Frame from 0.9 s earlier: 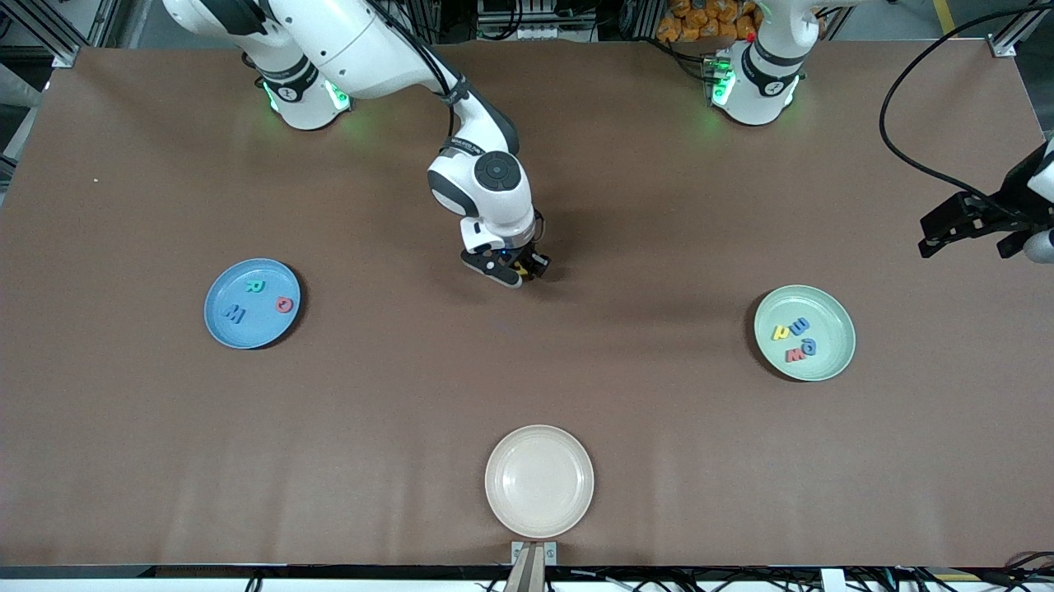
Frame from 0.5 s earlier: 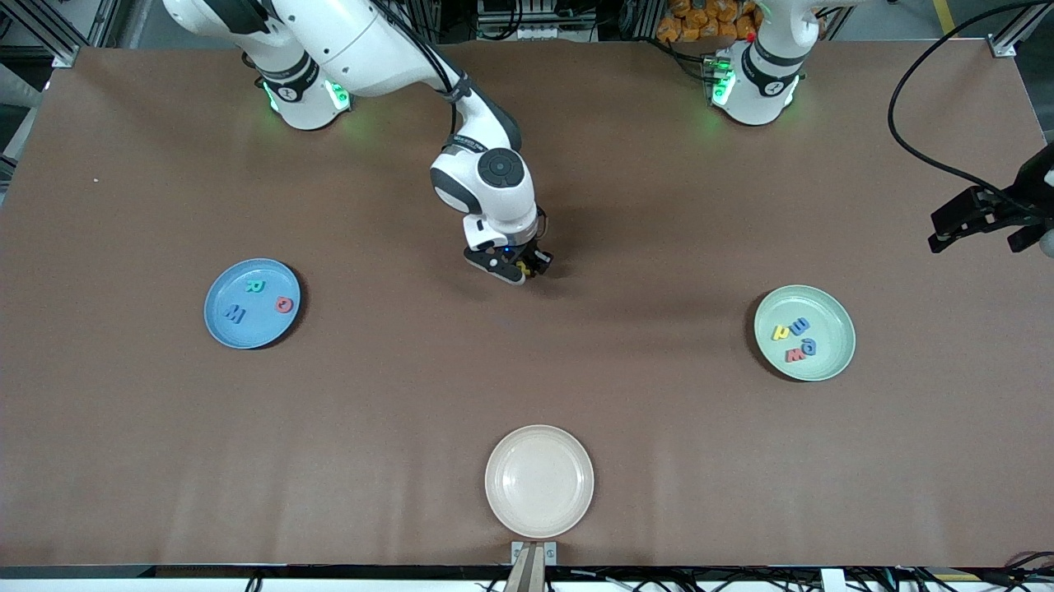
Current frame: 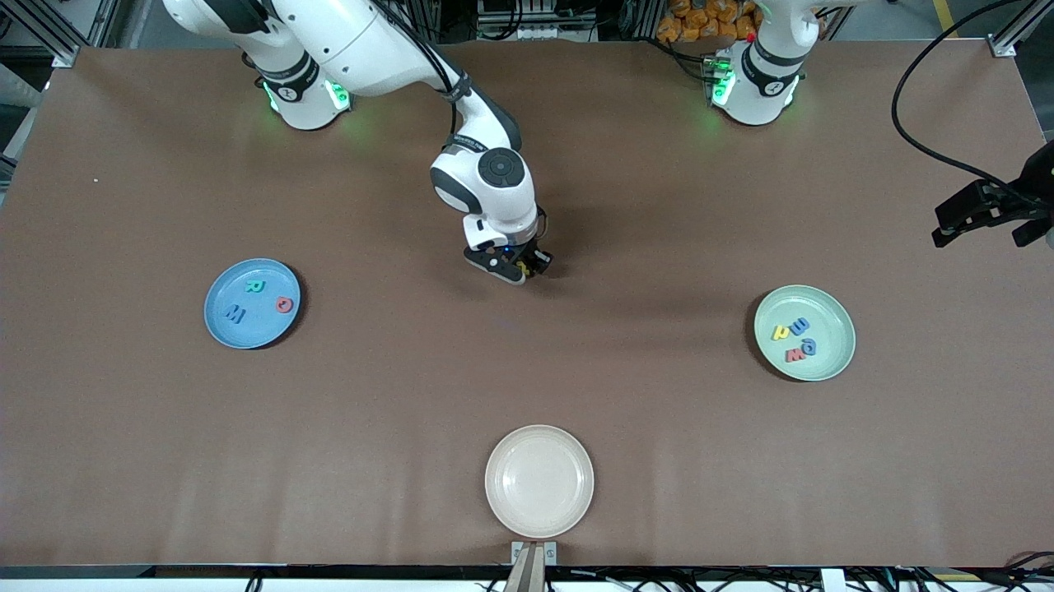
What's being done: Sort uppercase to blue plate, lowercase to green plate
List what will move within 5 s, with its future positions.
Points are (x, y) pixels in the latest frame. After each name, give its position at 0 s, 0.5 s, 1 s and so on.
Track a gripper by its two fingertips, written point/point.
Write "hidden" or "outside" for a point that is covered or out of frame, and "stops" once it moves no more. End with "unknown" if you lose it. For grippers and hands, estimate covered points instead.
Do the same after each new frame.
yellow letter H: (524, 270) (524, 270) (524, 270) (517, 274) (461, 310) (351, 333) (269, 308) (249, 301) (254, 306) stops
robot's right gripper: (515, 266)/(532, 274) (516, 266)/(532, 273) (513, 266)/(530, 273) (502, 274)/(519, 280) (443, 309)/(463, 312) (339, 334)/(359, 331) (257, 306)/(277, 301) (237, 300)/(257, 295) (244, 306)/(263, 301) (243, 315)/(262, 309) (243, 315)/(263, 308)

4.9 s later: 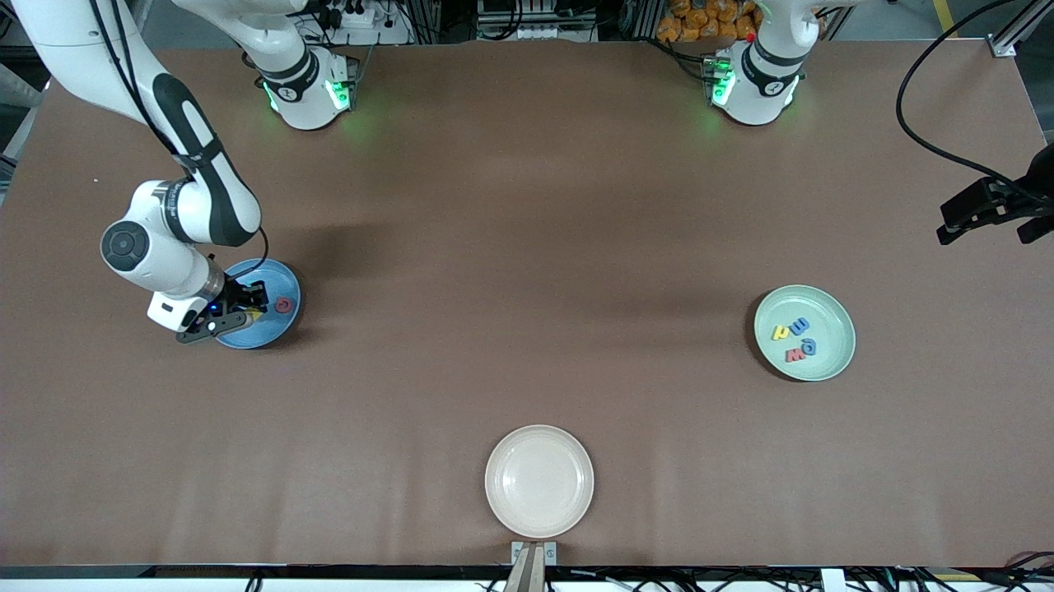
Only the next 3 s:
robot's left gripper: (943, 239)/(1018, 237) (944, 238)/(1018, 236) (944, 238)/(1019, 236) (943, 236)/(1018, 234) (949, 233)/(1023, 230) (934, 231)/(1008, 229) (897, 231)/(971, 233)
robot's right gripper: (243, 315)/(262, 309) (243, 309)/(272, 301) (218, 315)/(252, 305) (148, 310)/(190, 298) (42, 266)/(100, 252) (4, 261)/(67, 251) (8, 245)/(73, 239)

